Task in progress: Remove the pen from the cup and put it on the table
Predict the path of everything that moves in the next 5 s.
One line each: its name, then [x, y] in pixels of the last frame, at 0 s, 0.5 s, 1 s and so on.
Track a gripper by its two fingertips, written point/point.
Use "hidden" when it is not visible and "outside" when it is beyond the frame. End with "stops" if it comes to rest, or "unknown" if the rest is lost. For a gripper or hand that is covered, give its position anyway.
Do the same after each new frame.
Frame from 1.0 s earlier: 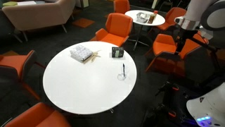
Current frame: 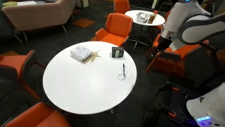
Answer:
dark blue pen: [124, 70] [124, 70] [124, 70] [124, 70] [124, 70] [124, 70] [124, 70] [125, 67] [127, 63] [127, 61] [122, 71]
gripper: [160, 53]/[152, 57] [144, 60]/[135, 62] [133, 65]/[127, 66] [128, 66]/[124, 67] [126, 68]/[123, 69] [126, 70]/[122, 71] [123, 70]/[123, 70] [124, 69]/[124, 69] [127, 66]/[127, 66] [128, 60]/[128, 60] [122, 72]/[122, 72]

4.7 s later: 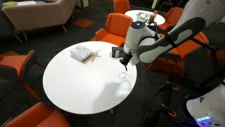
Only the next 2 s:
dark blue pen: [125, 64] [119, 76] [115, 80] [112, 84] [108, 88]
gripper: [125, 65]/[125, 65] [119, 77]/[119, 77] [117, 80]/[117, 80] [113, 84]/[113, 84] [113, 80]/[109, 83]

